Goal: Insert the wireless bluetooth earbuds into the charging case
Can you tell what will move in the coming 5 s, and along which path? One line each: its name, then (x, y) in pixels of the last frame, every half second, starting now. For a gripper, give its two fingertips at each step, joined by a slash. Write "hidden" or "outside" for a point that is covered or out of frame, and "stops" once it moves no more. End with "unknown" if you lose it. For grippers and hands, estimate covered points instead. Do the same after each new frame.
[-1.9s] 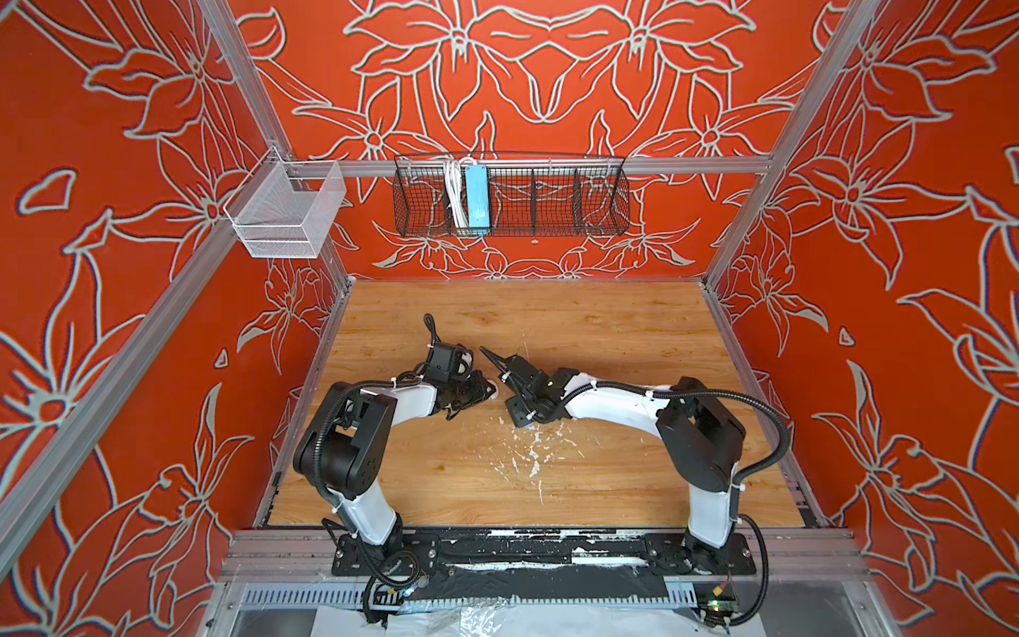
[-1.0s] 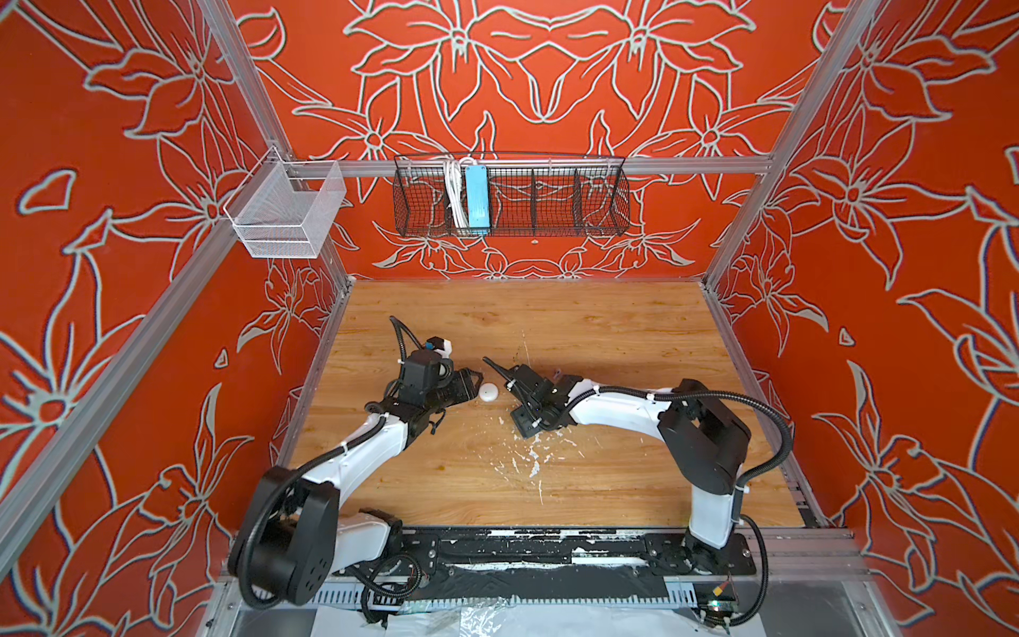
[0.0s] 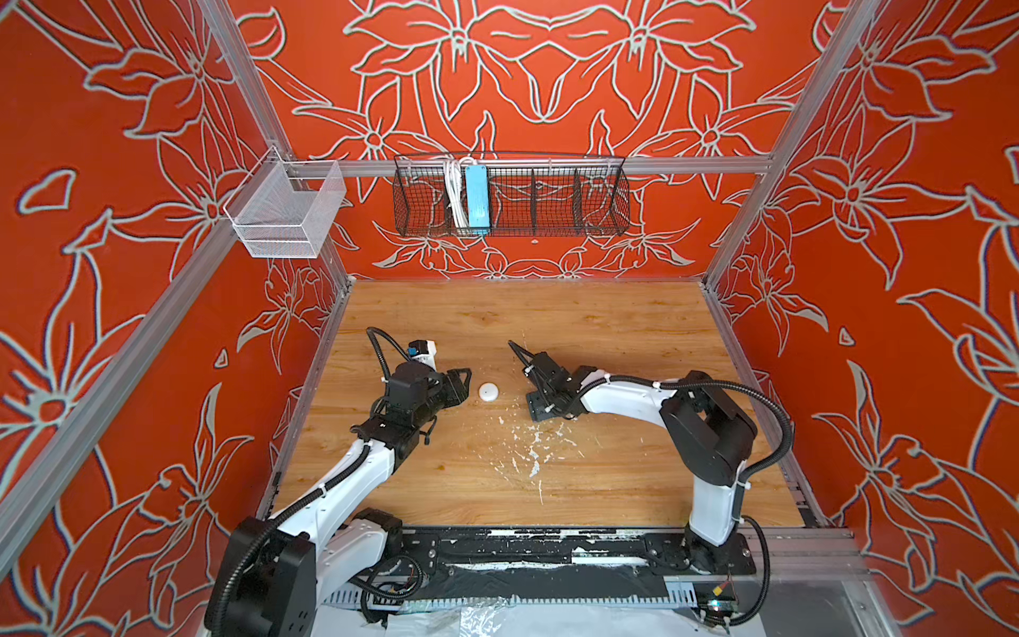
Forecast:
right gripper: (535, 419)/(553, 414) (531, 425)/(548, 420) (527, 430)/(545, 424) (530, 429)/(545, 420) (533, 427)/(546, 418) (535, 426)/(547, 416) (533, 429)/(546, 420) (532, 438)/(545, 428) stops

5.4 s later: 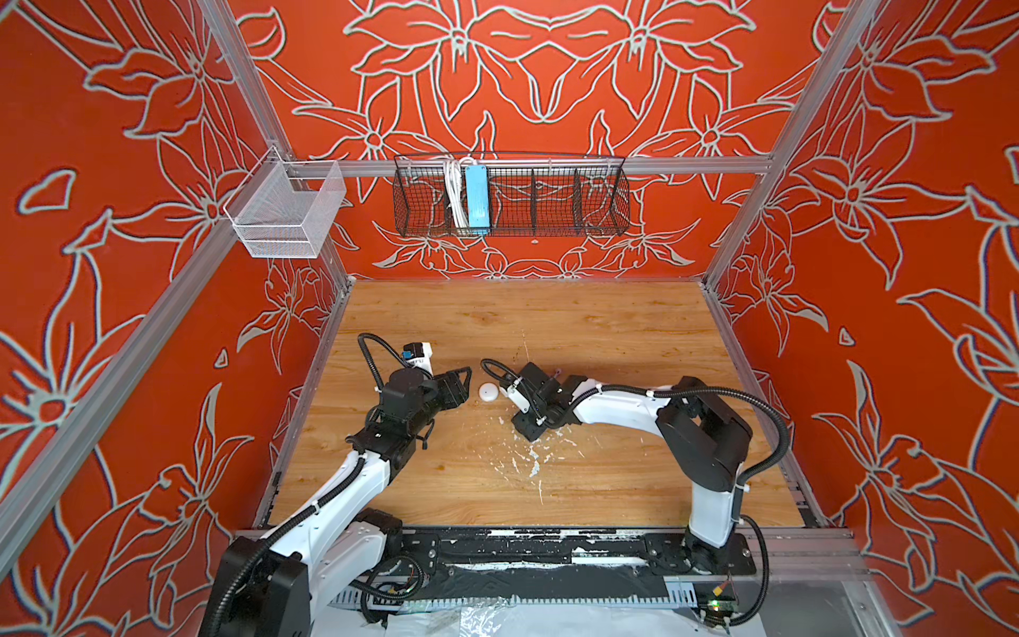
purple charging case: hidden hidden hidden (562, 396) (560, 399) (561, 399) (552, 418) (541, 430) (539, 431) (540, 430) (523, 413)
left gripper: (471, 368)/(466, 392) (492, 375)/(492, 398) (512, 382)/(518, 404) (532, 388)/(540, 409) (548, 394)/(550, 410) (557, 396)/(557, 409) (550, 414)/(551, 426) (541, 425)/(542, 438) (538, 427)/(540, 440) (538, 429)/(541, 441) (522, 413)/(526, 423)
right gripper: (527, 438)/(540, 428) (536, 426)/(551, 413) (545, 414)/(562, 398) (552, 405)/(571, 386) (551, 410)/(569, 389) (552, 413)/(569, 390) (548, 433)/(566, 401) (542, 445)/(557, 415) (543, 441)/(556, 416) (551, 428)/(563, 408) (567, 384)/(583, 372)

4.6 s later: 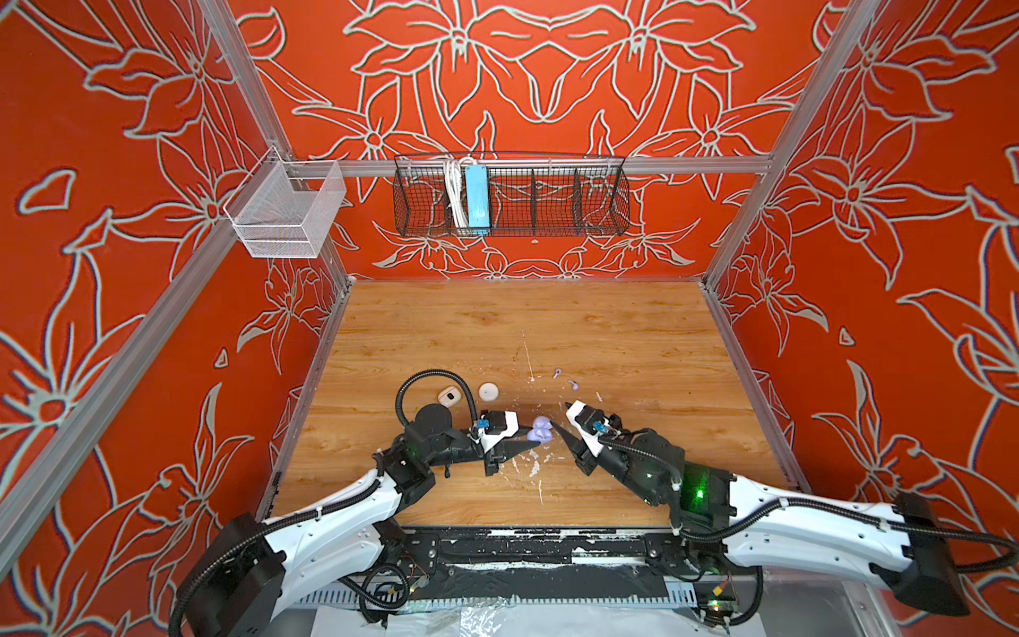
purple charging case: (540, 430) (519, 409) stops
left gripper: (538, 430)/(541, 441) (517, 409)/(522, 419) stops
right gripper: (554, 425)/(565, 406) (570, 374)/(588, 363) (578, 398)/(580, 382) (570, 400)/(572, 382) (572, 394)/(573, 381) (573, 388)/(574, 380) (571, 382)/(572, 376) (569, 380)/(571, 374) stops

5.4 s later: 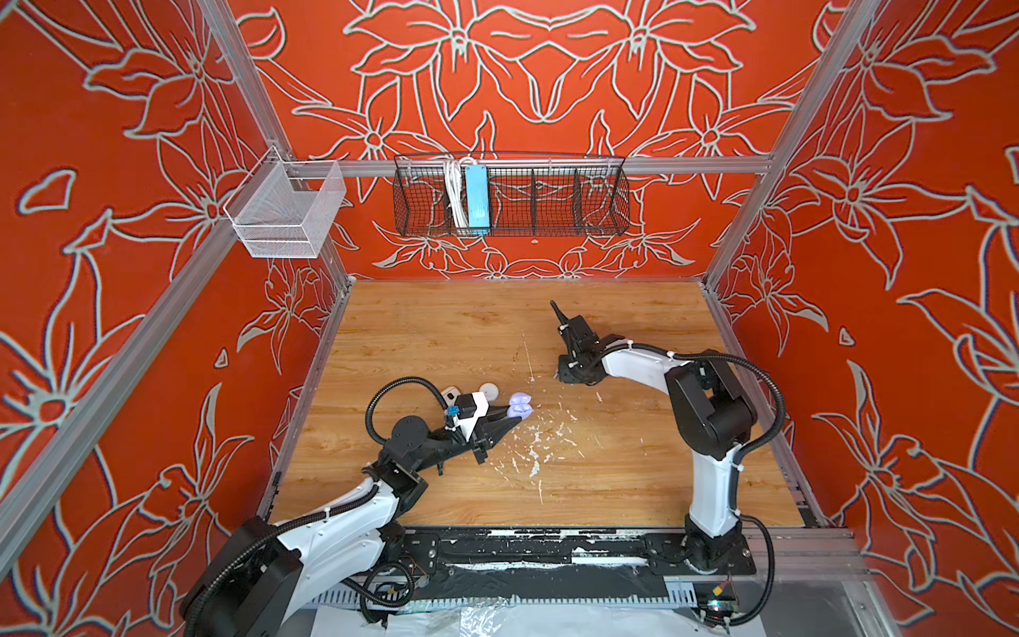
purple charging case: (521, 406) (521, 406) (521, 406) (511, 403) (504, 413) (502, 417) stops
left gripper: (517, 408)/(522, 417) (517, 408)/(522, 417) (517, 408)/(522, 417) (508, 406)/(516, 416) (503, 416)/(510, 426) (500, 420)/(508, 430) (498, 420)/(507, 430) stops
right gripper: (562, 381)/(564, 374) (562, 382)/(564, 376) (567, 387)/(568, 381) (547, 374)/(551, 369) (515, 405)/(518, 399) (506, 414)/(510, 408) stops

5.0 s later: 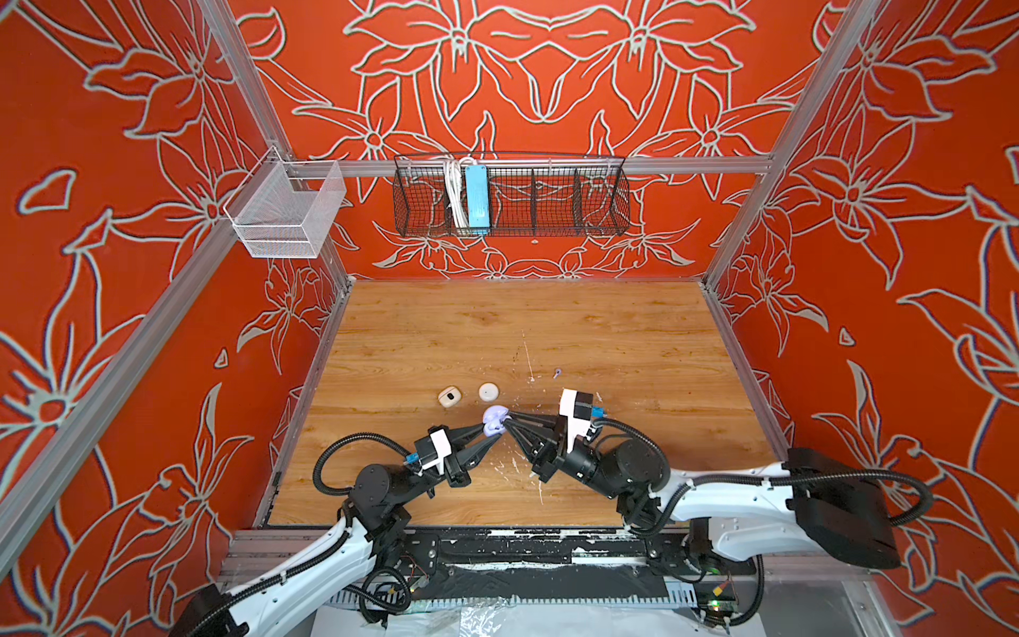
purple charging case: (495, 420) (495, 420) (498, 412) (500, 409) (502, 411) (503, 412) (504, 413) (504, 414) (503, 414) (496, 407) (482, 397)
purple earbud: (502, 419) (502, 421) (503, 414) (505, 412) (507, 414) (508, 416) (509, 417) (509, 417) (508, 417) (500, 410) (487, 400)
left gripper: (492, 424)/(502, 433) (492, 424)/(500, 433) (493, 415)/(503, 424) (495, 412)/(505, 422) (497, 414)/(507, 423) (498, 416)/(508, 425) (499, 417)/(508, 426) (499, 417)/(508, 427) (498, 417)/(508, 427) (491, 412)/(501, 420) (478, 403)/(489, 409)
right gripper: (502, 420)/(506, 414) (510, 423)/(518, 407) (554, 380)/(555, 359) (558, 371)/(557, 353) (551, 375)/(552, 359) (549, 377)/(551, 364) (545, 377)/(551, 369) (541, 377)/(548, 373) (541, 380)/(548, 375) (540, 383)/(546, 378) (526, 372)/(529, 366)

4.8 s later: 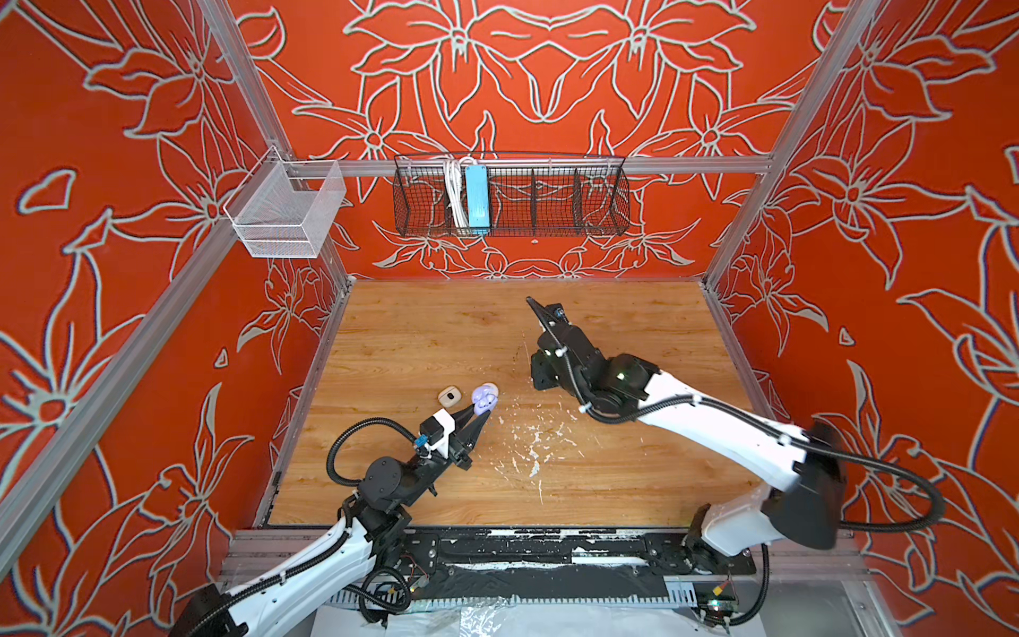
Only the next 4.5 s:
purple charging case: (484, 397) (482, 397) (485, 398) (485, 398) (483, 399) (482, 400) (485, 400) (490, 403) (509, 417) (537, 437)
purple earbud: (489, 400) hidden hidden hidden hidden hidden hidden (497, 409) (514, 421) (542, 442)
purple earbud: hidden hidden hidden hidden hidden hidden hidden (489, 412) (505, 423) (533, 444)
left gripper: (479, 403)/(490, 409) (478, 403)/(489, 409) (480, 404)/(491, 410) (480, 404)/(491, 411) (479, 405)/(490, 412) (478, 406)/(489, 412) (479, 406)/(490, 412) (484, 409)/(495, 416) (505, 420)/(511, 430) (534, 437)/(535, 451)
right gripper: (537, 385)/(540, 379) (497, 391)/(501, 385) (478, 399)/(483, 393) (474, 399)/(479, 394) (475, 400)/(480, 395) (476, 400)/(481, 395) (474, 406)/(481, 400) (489, 404)/(504, 395) (522, 389)/(542, 378) (547, 382)/(565, 372)

